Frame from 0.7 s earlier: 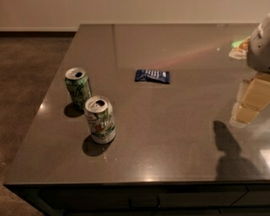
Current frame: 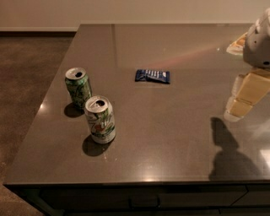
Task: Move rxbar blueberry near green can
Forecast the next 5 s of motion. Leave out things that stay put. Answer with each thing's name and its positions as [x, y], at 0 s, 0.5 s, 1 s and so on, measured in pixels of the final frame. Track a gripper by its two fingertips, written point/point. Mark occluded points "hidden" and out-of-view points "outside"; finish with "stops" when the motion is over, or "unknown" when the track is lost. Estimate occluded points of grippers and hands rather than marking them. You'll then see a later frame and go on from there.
blue RXBAR blueberry bar: [153, 76] [153, 76] [153, 76] [153, 76] [153, 76] [153, 76] [153, 76] [152, 78] [149, 78] [145, 79] [135, 86]
robot gripper: [231, 118]/[229, 51] [209, 103]/[210, 46] [187, 89]/[191, 41] [168, 80]/[174, 41] [159, 83]/[165, 50] [154, 87]/[160, 57] [151, 87]/[155, 63] [149, 84]/[151, 71] [148, 82]/[149, 73] [145, 82]/[144, 73] [135, 89]/[133, 78]

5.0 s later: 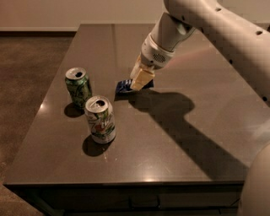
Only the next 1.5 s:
blue RXBAR blueberry bar: [135, 86] [119, 95] [107, 100] [105, 102]
green soda can: [79, 88] [79, 88] [73, 89] [71, 90]
robot gripper: [135, 89]/[133, 78] [119, 99]/[116, 88] [108, 104]/[104, 93] [107, 103]/[101, 90]

